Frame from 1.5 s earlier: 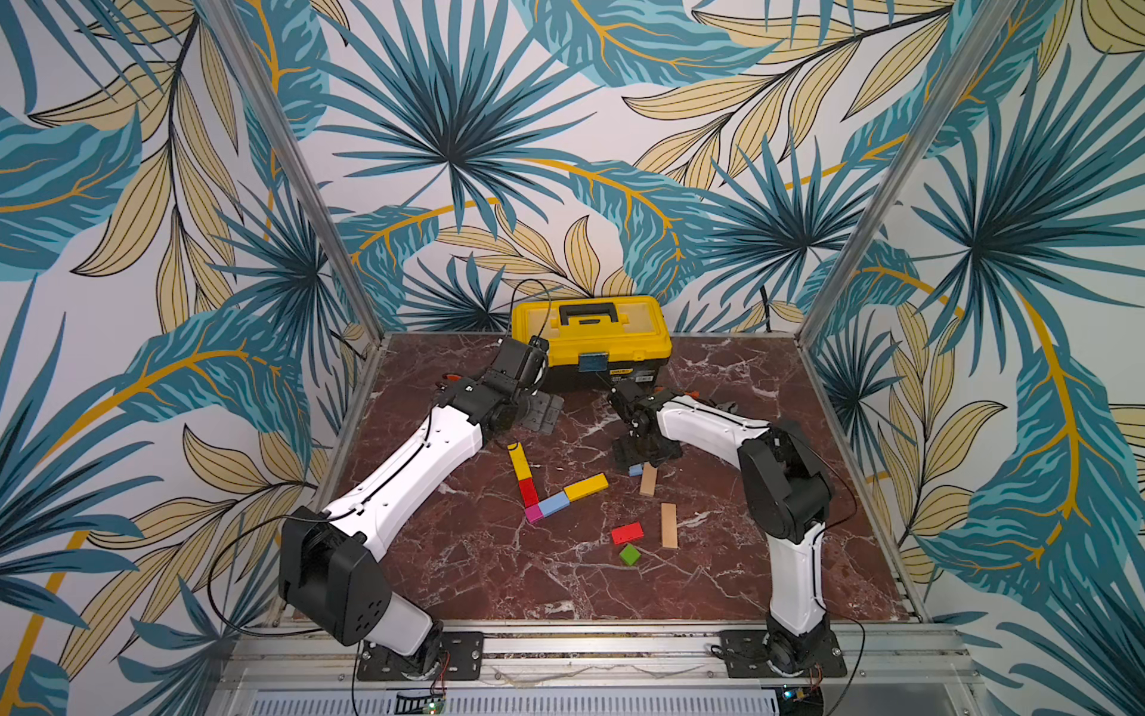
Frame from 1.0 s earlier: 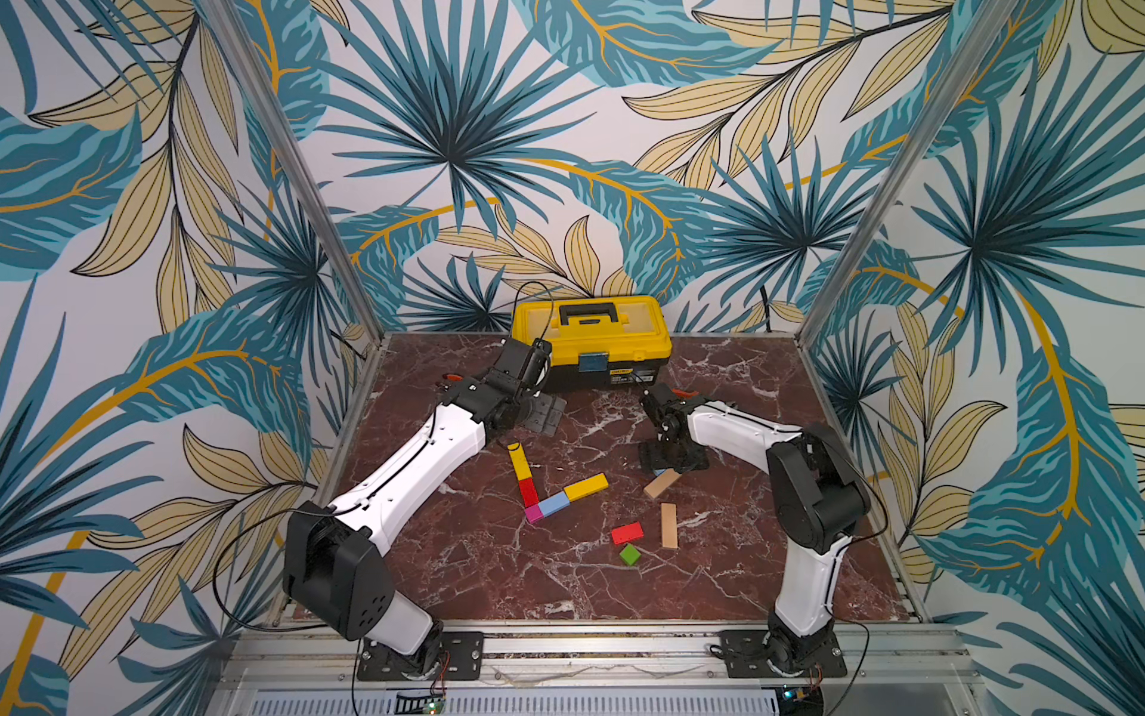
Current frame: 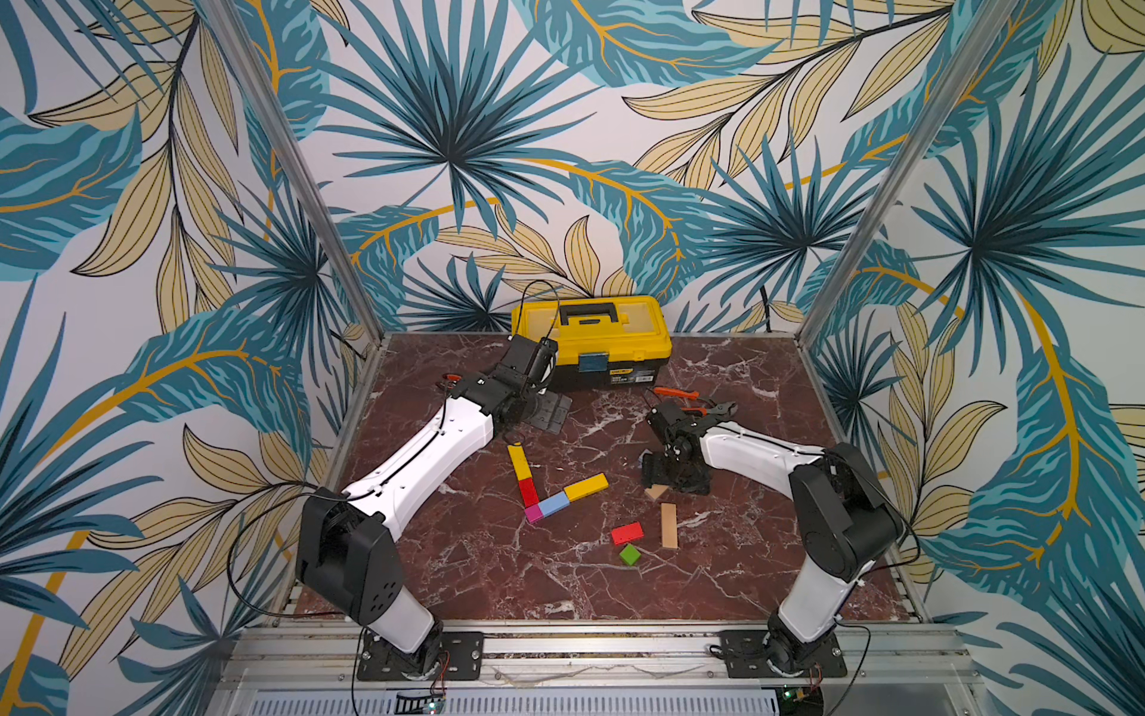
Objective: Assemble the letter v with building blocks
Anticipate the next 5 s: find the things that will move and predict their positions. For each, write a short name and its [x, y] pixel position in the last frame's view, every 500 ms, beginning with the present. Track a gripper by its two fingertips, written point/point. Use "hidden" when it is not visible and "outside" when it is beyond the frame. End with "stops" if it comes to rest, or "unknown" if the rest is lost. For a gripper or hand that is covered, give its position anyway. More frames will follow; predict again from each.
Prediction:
long plain wooden block: [662, 485] [664, 474] [665, 462] [648, 462] [626, 465] [644, 471] [660, 476] [642, 467] stops
light blue block: [648, 462] [648, 462] [648, 462] [648, 462] [649, 462] [658, 465] hidden [671, 460] stops
robot's right gripper: [648, 483]/[686, 488] [664, 483]/[678, 485] [668, 456]/[681, 457] [624, 462]/[636, 460] [619, 464]/[631, 461] [638, 470]/[650, 468] [653, 475]/[665, 472] [634, 466]/[645, 460] [630, 466]/[640, 459] stops

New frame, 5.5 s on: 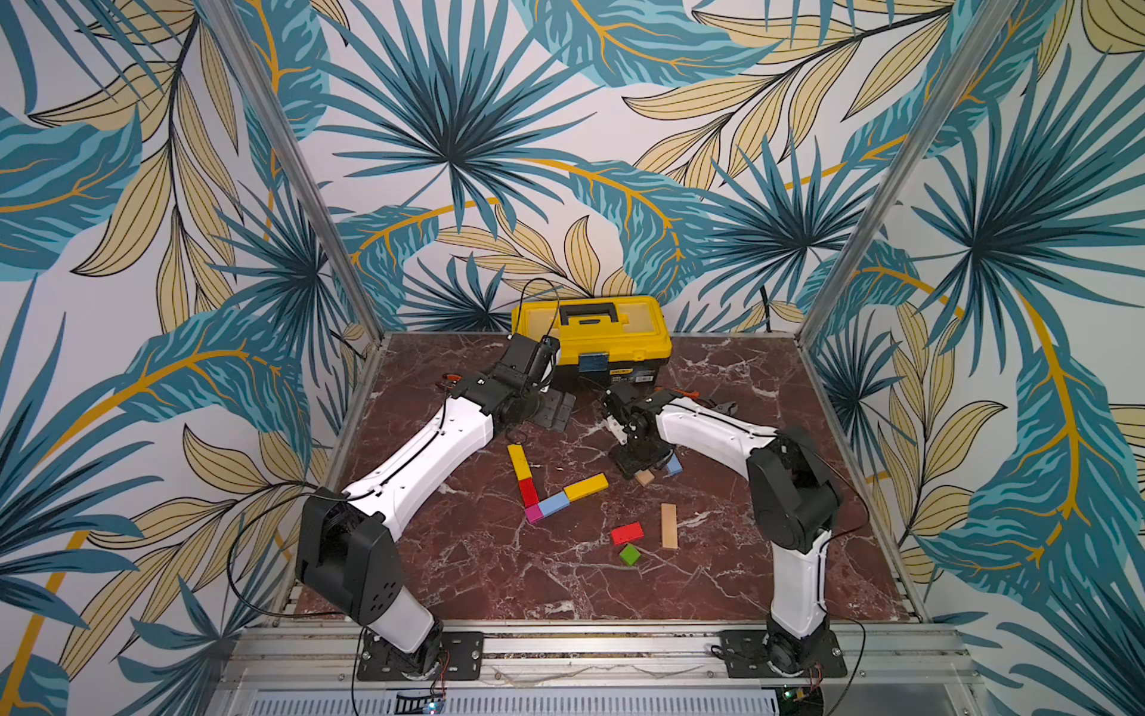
light blue block: [671, 460] [671, 460] [672, 463] [674, 463] [683, 476] [682, 498] [668, 506] [664, 505] stops
robot's right gripper: [622, 473]/[646, 459] [653, 452]/[683, 443] [661, 461]/[691, 454] [663, 465]/[686, 461] [673, 473]/[685, 471] [673, 506]/[686, 504] [660, 513]/[672, 509] [655, 513]/[667, 508] stops

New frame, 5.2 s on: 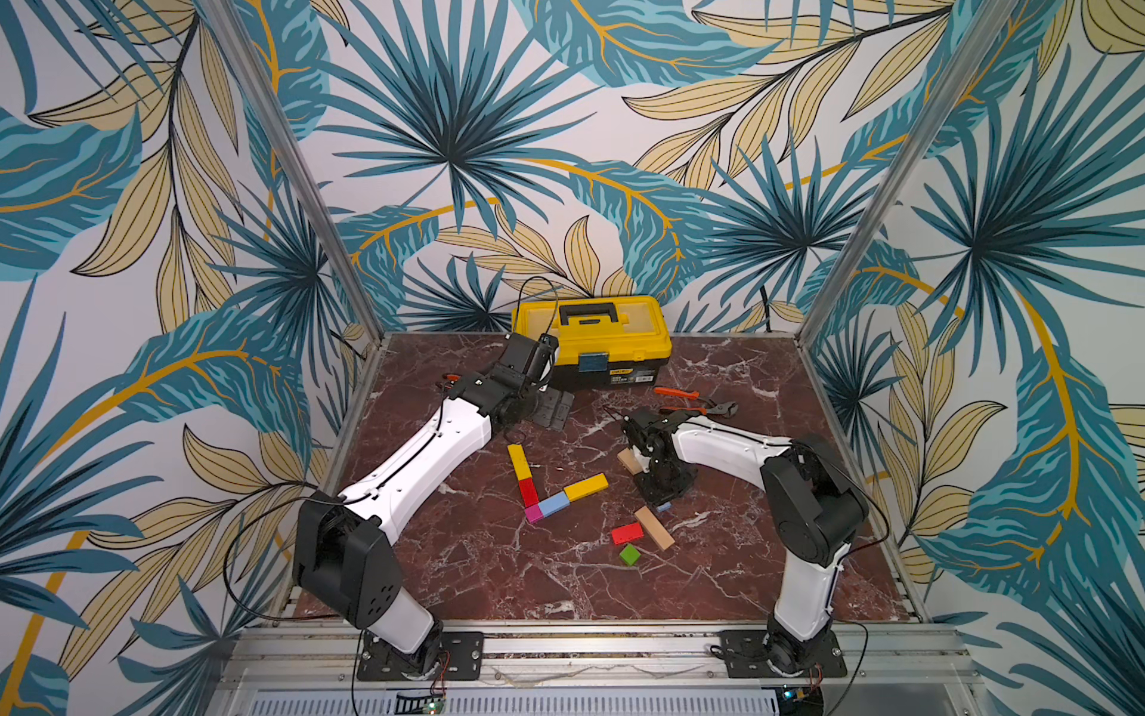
robot's right gripper: [654, 504]/[665, 499] [652, 503]/[666, 497] [650, 503]/[672, 492] [658, 506]/[687, 496] [657, 527]/[687, 516] [652, 528]/[682, 516] [666, 521]/[699, 511] [656, 533]/[687, 522] [647, 524]/[678, 513] [613, 558]/[641, 540] [604, 564]/[631, 545]

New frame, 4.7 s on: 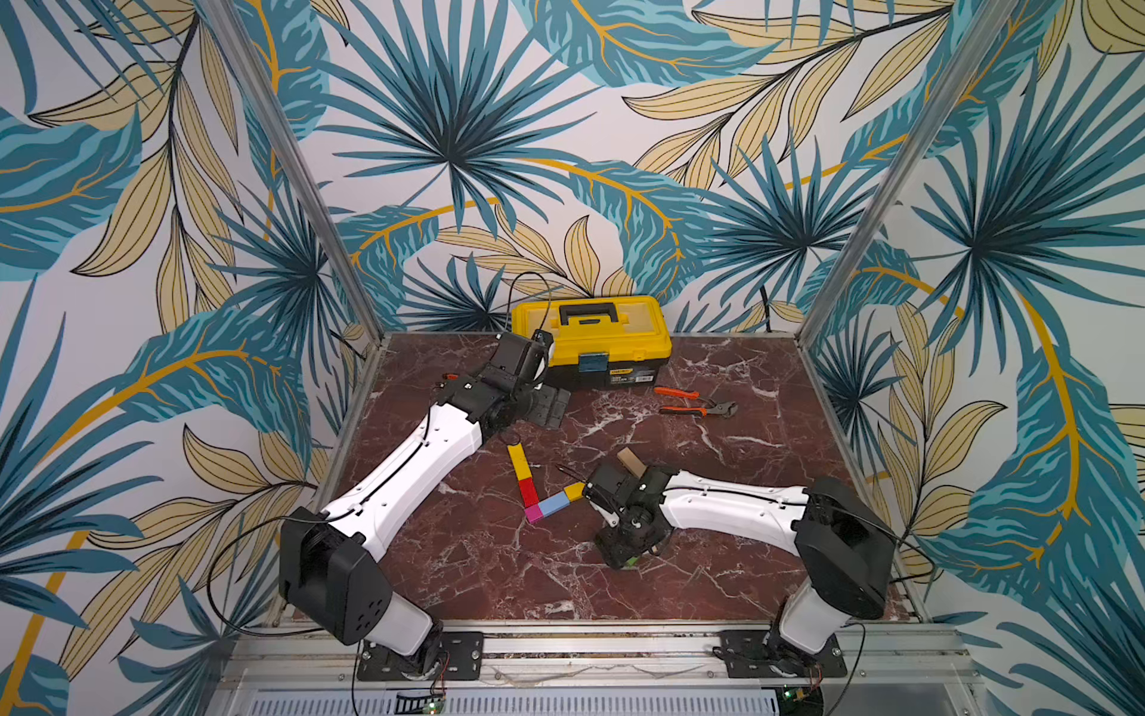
green cube: [630, 555] [630, 557] hidden hidden hidden [682, 524] [676, 524] [674, 523] stops
robot's right gripper: [607, 562]/[635, 543] [605, 565]/[633, 547] [615, 567]/[637, 552] [625, 560]/[636, 552] [662, 527]/[675, 522] [671, 534]/[684, 529] [666, 530]/[679, 525] [663, 527]/[675, 522] stops

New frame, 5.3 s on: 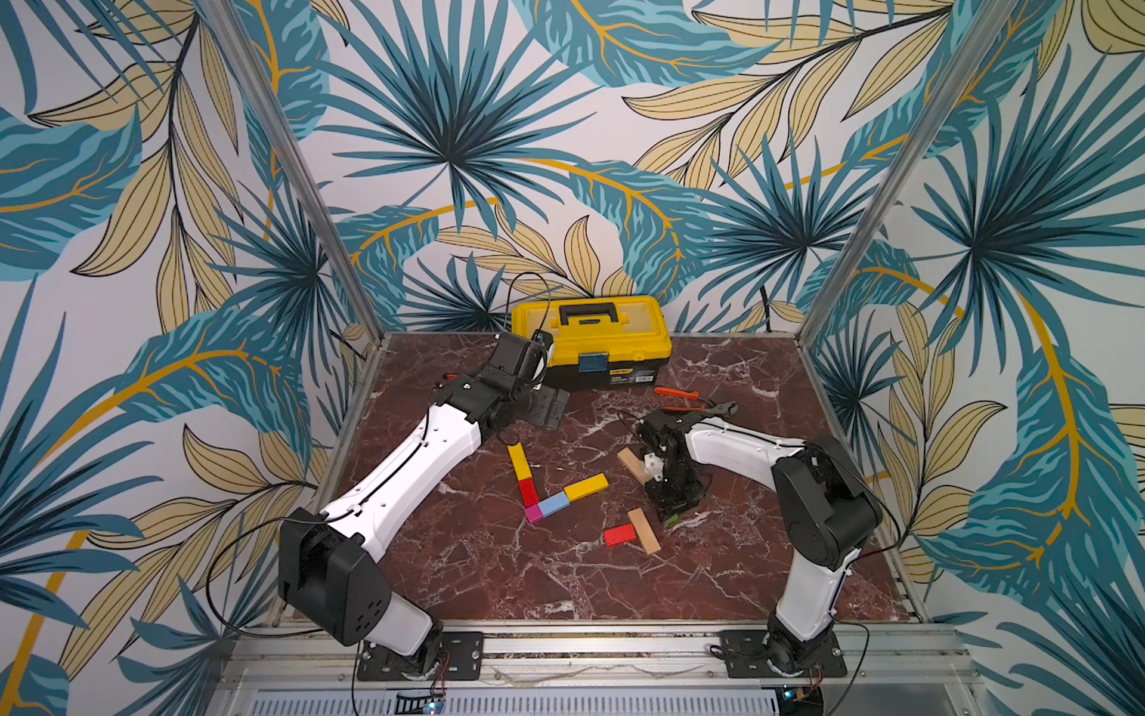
robot's left gripper: [514, 386]/[560, 403] [514, 386]/[560, 403] [514, 386]/[560, 403] [509, 385]/[555, 400] [490, 383]/[537, 393] stops
robot's right gripper: [661, 519]/[674, 515] [658, 519]/[677, 511] [654, 502]/[680, 490] [627, 532]/[649, 510] [619, 546]/[639, 523] [610, 542]/[629, 518] [605, 542]/[623, 518] [608, 545]/[626, 521] [613, 549]/[631, 524] [613, 548]/[629, 523] [617, 538]/[624, 527]

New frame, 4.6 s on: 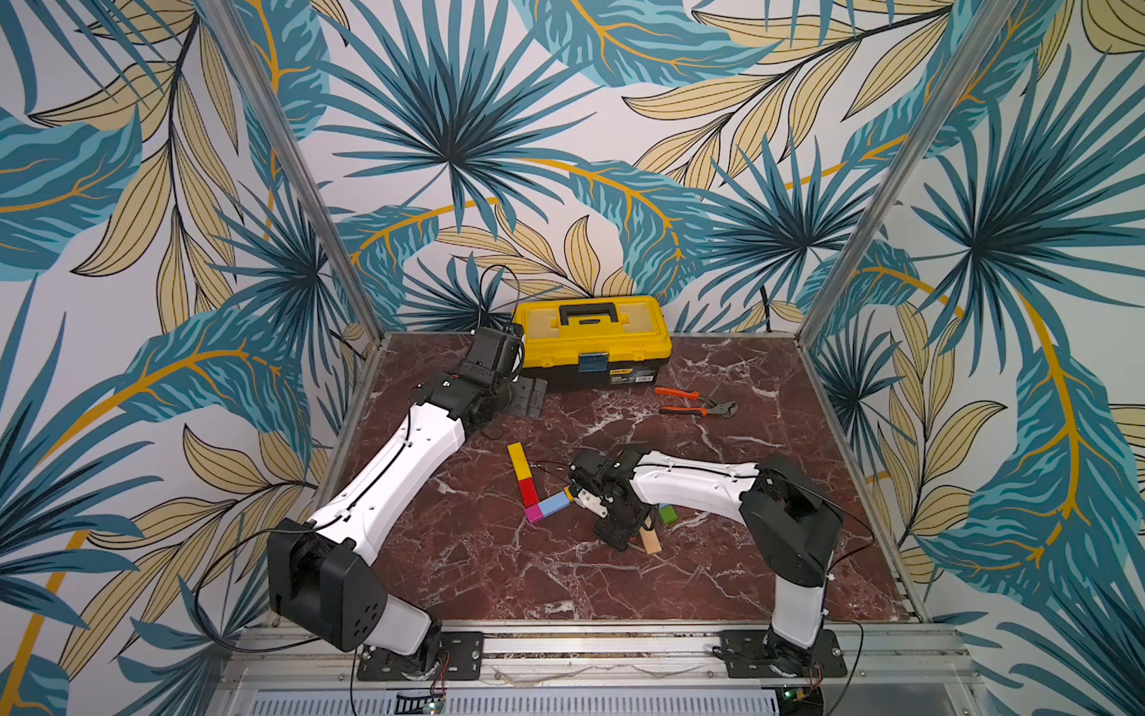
robot's left gripper: [490, 382]/[538, 393] [490, 382]/[538, 392] [501, 384]/[547, 394] [570, 380]/[612, 397] [597, 382]/[638, 401] [601, 386]/[641, 405] [601, 386]/[641, 405] [601, 385]/[640, 405] [600, 384]/[639, 404] [589, 376]/[630, 396] [573, 371]/[615, 389]
robot's right gripper: [613, 546]/[629, 523] [617, 534]/[625, 523] [659, 484]/[671, 480] [686, 493]/[699, 494] [683, 492]/[696, 494] [676, 491]/[701, 496] [668, 492]/[696, 502] [663, 490]/[691, 502] [665, 489]/[693, 501] [677, 472]/[708, 478] [668, 477]/[699, 477]

